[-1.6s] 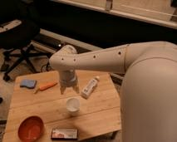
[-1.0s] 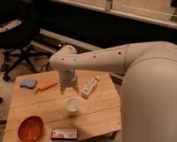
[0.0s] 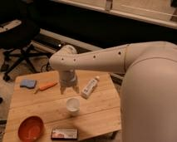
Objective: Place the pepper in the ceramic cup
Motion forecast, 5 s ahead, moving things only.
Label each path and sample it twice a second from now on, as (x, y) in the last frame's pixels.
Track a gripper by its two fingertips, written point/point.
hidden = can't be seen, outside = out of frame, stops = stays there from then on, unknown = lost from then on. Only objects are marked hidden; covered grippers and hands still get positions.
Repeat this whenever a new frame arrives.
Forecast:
robot's right gripper: (62, 92)/(79, 91) (62, 92)/(79, 91) (59, 87)/(75, 88) (53, 81)/(68, 83) (50, 77)/(64, 81) (50, 77)/(64, 82) (50, 77)/(64, 82) (49, 76)/(63, 80) (42, 74)/(58, 75) (34, 76)/(49, 71) (32, 78)/(47, 71)

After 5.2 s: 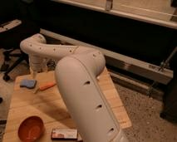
robot's right gripper: (33, 78)/(47, 71) (34, 75)/(44, 64) (40, 74)/(43, 61) (43, 78)/(41, 66) (46, 81)/(45, 70) (46, 84)/(45, 73) (45, 86)/(44, 74) (44, 89)/(43, 78) (42, 91)/(41, 80) stops

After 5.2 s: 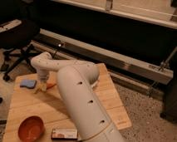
orange pepper: (47, 87) (47, 87) (47, 87) (45, 86) (45, 84) (47, 83) (53, 85) (58, 89) (61, 94) (63, 97) (63, 100)
robot's right gripper: (43, 91)/(43, 80) (44, 91)/(44, 81) (45, 88)/(45, 85) (43, 87)/(43, 84) (42, 85)/(42, 82) (44, 84)/(44, 80) (50, 87)/(50, 80) (54, 92)/(55, 85) (57, 97)/(58, 89) (59, 100)/(60, 91) (59, 103)/(59, 95)

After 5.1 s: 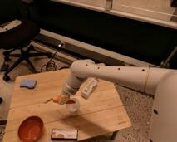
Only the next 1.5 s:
orange pepper: (63, 100) (65, 101) (67, 102) (67, 102)
robot's right gripper: (59, 104)/(60, 95) (60, 106)/(61, 90) (64, 105)/(64, 89) (63, 103)/(63, 88)

